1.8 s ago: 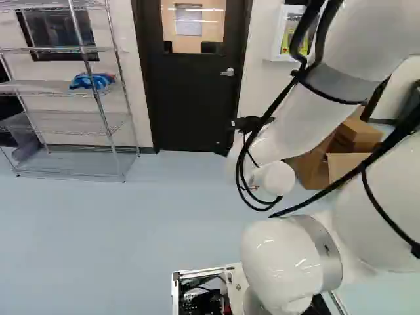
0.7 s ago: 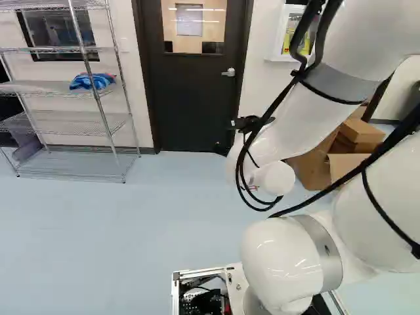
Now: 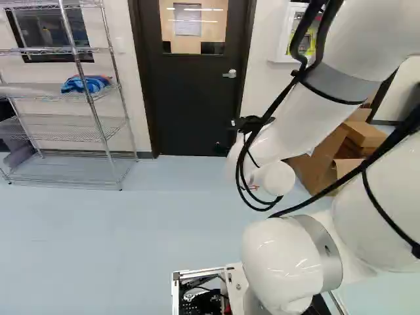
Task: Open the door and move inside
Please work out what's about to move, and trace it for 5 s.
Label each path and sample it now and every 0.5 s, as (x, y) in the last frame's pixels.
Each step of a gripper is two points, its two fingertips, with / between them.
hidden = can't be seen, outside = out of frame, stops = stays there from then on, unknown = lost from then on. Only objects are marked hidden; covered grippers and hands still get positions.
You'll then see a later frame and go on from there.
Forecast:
dark door with window: (193, 77) (197, 78) (192, 81) (181, 85) (171, 89) (160, 94) (148, 99) (143, 103) (145, 106) stops
robot's right gripper: (217, 143)/(246, 141) (217, 143)/(246, 141) (217, 143)/(246, 141) (217, 143)/(246, 141) (217, 143)/(246, 141) (217, 143)/(246, 141) (217, 143)/(246, 141) (217, 143)/(246, 141) (217, 143)/(246, 141) (217, 141)/(245, 139) (216, 131)/(244, 130)

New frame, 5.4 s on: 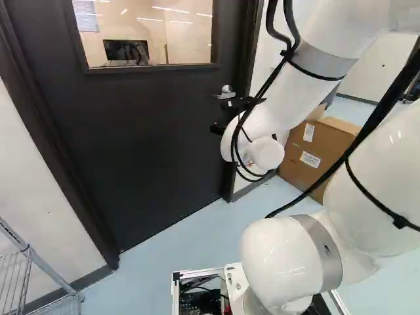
robot's right gripper: (215, 123)/(242, 122) (213, 114)/(239, 112) (209, 106)/(235, 101) (205, 98)/(230, 91) (203, 92)/(226, 83) (198, 91)/(220, 82) (198, 98)/(219, 89) (198, 104)/(218, 96) (198, 111)/(218, 102) (198, 117)/(217, 109) (198, 123)/(217, 115)

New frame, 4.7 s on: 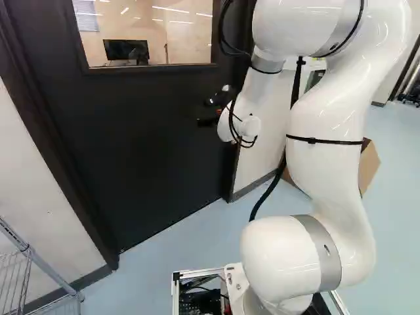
robot's right gripper: (198, 120)/(217, 111) (198, 125)/(217, 117) (198, 122)/(218, 114) (201, 118)/(222, 110) (201, 112)/(223, 103) (202, 104)/(224, 95) (204, 95)/(226, 86) (204, 88)/(226, 79) (203, 83)/(225, 74) (202, 83)/(224, 74) (201, 86)/(223, 77)

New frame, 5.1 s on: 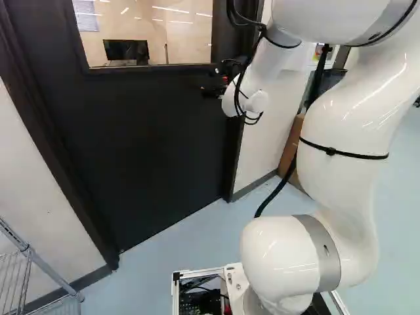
dark door with window: (146, 108) (146, 108) (146, 108) (145, 108) (144, 108) (143, 107) (142, 106) (140, 105) (137, 104) (135, 102) (132, 102)
robot's right gripper: (201, 87)/(223, 78) (202, 94)/(222, 86) (203, 101)/(223, 92) (203, 107)/(222, 99) (203, 113)/(223, 105) (203, 116)/(221, 109) (199, 114)/(217, 106) (193, 112)/(210, 103) (187, 110)/(203, 101) (181, 109)/(196, 99) (177, 106)/(192, 97)

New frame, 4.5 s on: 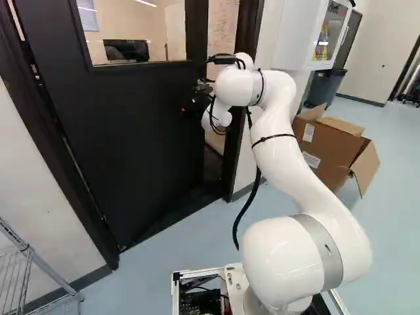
robot's right gripper: (181, 109)/(196, 99) (177, 106)/(192, 97) (174, 104)/(190, 96) (174, 106)/(191, 98) (177, 108)/(194, 100) (181, 109)/(199, 102) (184, 111)/(204, 104) (190, 112)/(210, 107) (197, 114)/(219, 110) (202, 116)/(226, 114) (208, 119)/(233, 118)

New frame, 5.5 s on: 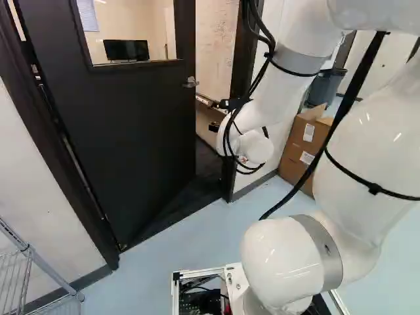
dark door with window: (130, 100) (130, 100) (137, 100) (155, 98) (189, 98) (204, 100) (204, 102) (206, 105) stops
robot's right gripper: (214, 122)/(241, 122) (218, 127)/(246, 127) stops

